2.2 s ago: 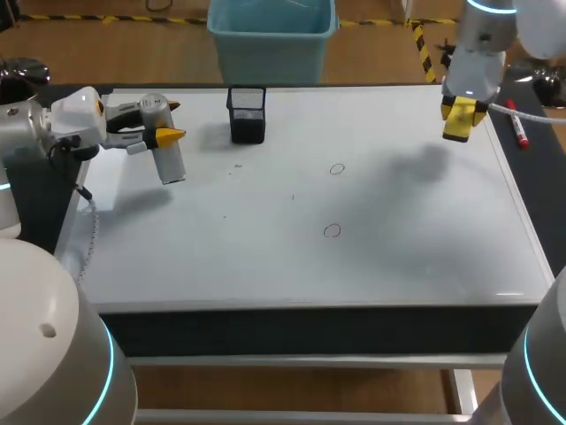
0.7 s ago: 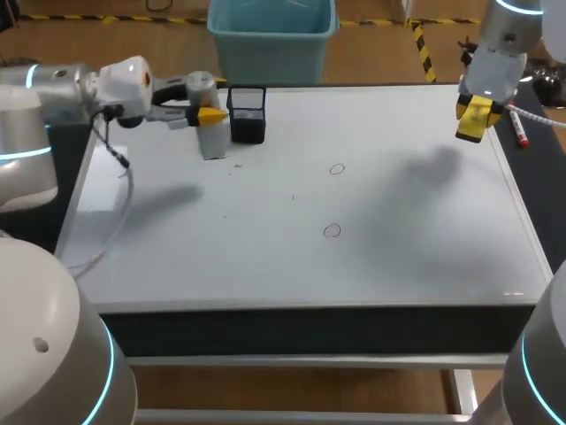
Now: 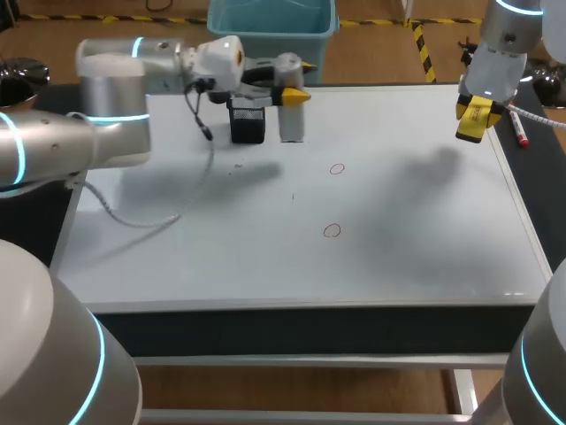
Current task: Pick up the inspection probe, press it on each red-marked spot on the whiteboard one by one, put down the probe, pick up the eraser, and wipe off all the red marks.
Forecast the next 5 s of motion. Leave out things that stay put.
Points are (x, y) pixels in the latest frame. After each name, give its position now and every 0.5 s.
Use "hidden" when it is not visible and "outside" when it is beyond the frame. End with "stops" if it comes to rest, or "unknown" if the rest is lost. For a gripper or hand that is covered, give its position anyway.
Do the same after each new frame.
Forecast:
grey cylindrical inspection probe: (290, 97) (309, 107) (328, 117) (337, 126) (338, 132) (337, 134) (337, 130) (300, 126) (242, 145) (202, 155) (173, 160)
robot's left gripper: (306, 79) (343, 83) (349, 98) (354, 106) (354, 115) (352, 116) (352, 112) (317, 105) (258, 124) (199, 147) (183, 137)

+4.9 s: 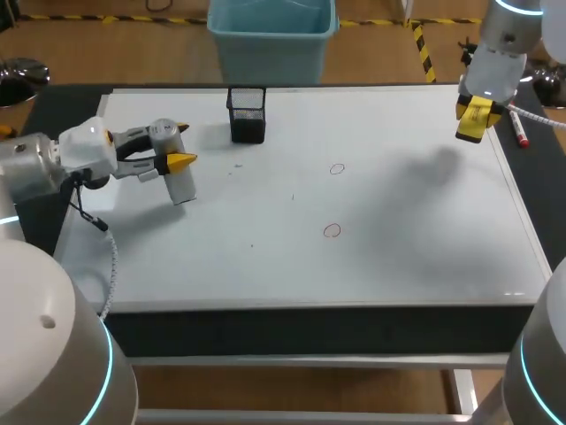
grey cylindrical inspection probe: (173, 161) (174, 157) (174, 153) stops
yellow whiteboard eraser: (476, 117) (445, 127) (414, 138) (385, 148) (365, 157) (344, 166) (334, 171) (339, 170) (361, 162) (385, 138) (425, 123)
robot's left gripper: (183, 140) (185, 128) stops
robot's right gripper: (476, 119) (475, 119) (431, 125) (379, 153) (345, 165) (338, 169) (333, 169) (337, 172) (360, 163) (382, 141) (424, 124)

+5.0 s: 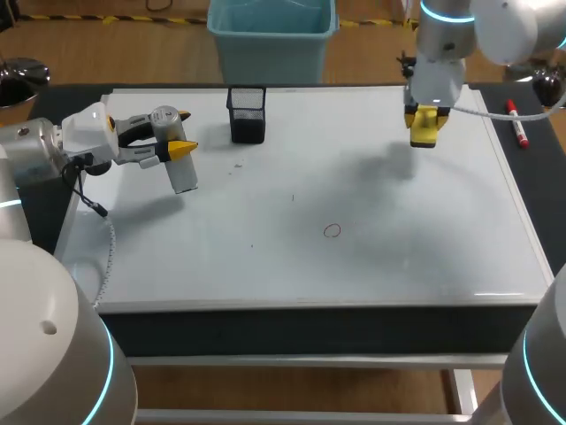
grey cylindrical inspection probe: (174, 150) (174, 150) (193, 152) (229, 155) (289, 161) (330, 172) (342, 184) (343, 192) (339, 196) (338, 197) (341, 193)
yellow whiteboard eraser: (425, 123) (445, 118) stops
robot's left gripper: (185, 128) (185, 128) (186, 128) (242, 133) (307, 144) (351, 154) (361, 167) (362, 175) (358, 180) (357, 182) (360, 178)
robot's right gripper: (424, 124) (444, 119) stops

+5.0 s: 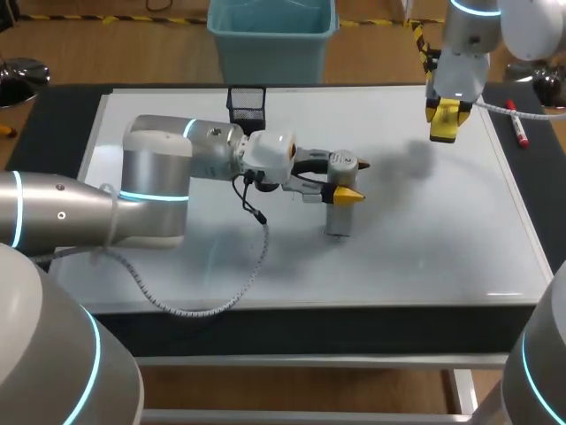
grey cylindrical inspection probe: (341, 193) (302, 182) (254, 178) (215, 174) (212, 174) (208, 174) stops
yellow whiteboard eraser: (447, 118) (447, 118) (447, 118) (445, 118) (436, 121) (428, 123) (404, 153) (371, 200) (349, 228) (337, 232) (327, 234)
robot's left gripper: (360, 178) (318, 165) (261, 157) (224, 157) (219, 155) stops
robot's right gripper: (446, 119) (446, 119) (446, 119) (446, 119) (446, 119) (440, 120) (403, 147) (369, 202) (351, 227) (338, 231) (327, 232)

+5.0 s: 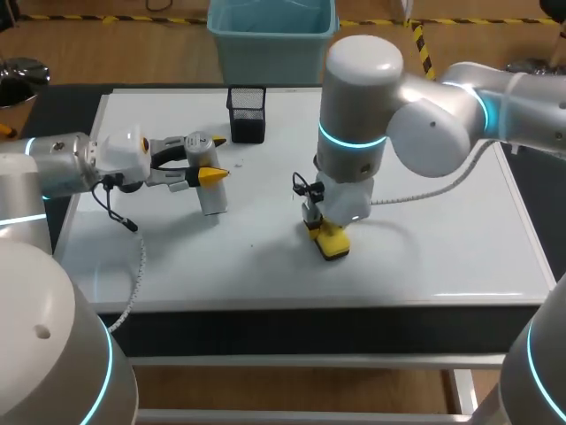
yellow whiteboard eraser: (327, 234) (332, 228) (354, 214) (368, 194) (378, 171) (382, 166) (368, 154) (355, 143) (352, 137) (348, 130) (345, 132)
robot's right gripper: (327, 232) (331, 228) (355, 213) (370, 202) (377, 172) (383, 166) (368, 151) (355, 140) (351, 131) (348, 130) (345, 132)

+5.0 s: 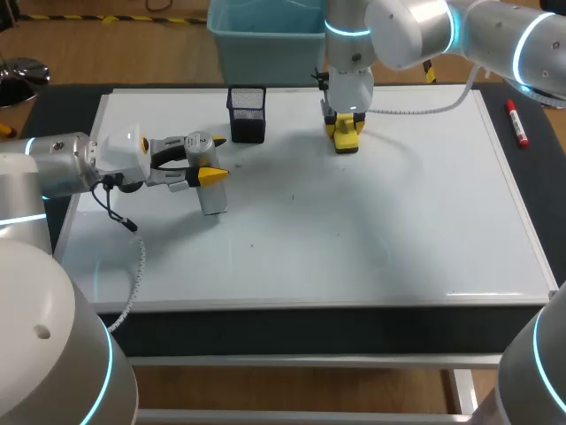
grey cylindrical inspection probe: (207, 174) (207, 174) (207, 174) (207, 174) (207, 174) (207, 174) (204, 165) (191, 118) (191, 65) (216, 47) (235, 46)
robot's left gripper: (218, 154) (218, 154) (218, 154) (218, 154) (219, 154) (219, 154) (219, 155) (203, 99) (202, 42) (230, 26) (250, 28)
robot's right gripper: (345, 132) (351, 125) (369, 102) (393, 84) (408, 62) (416, 61) stops

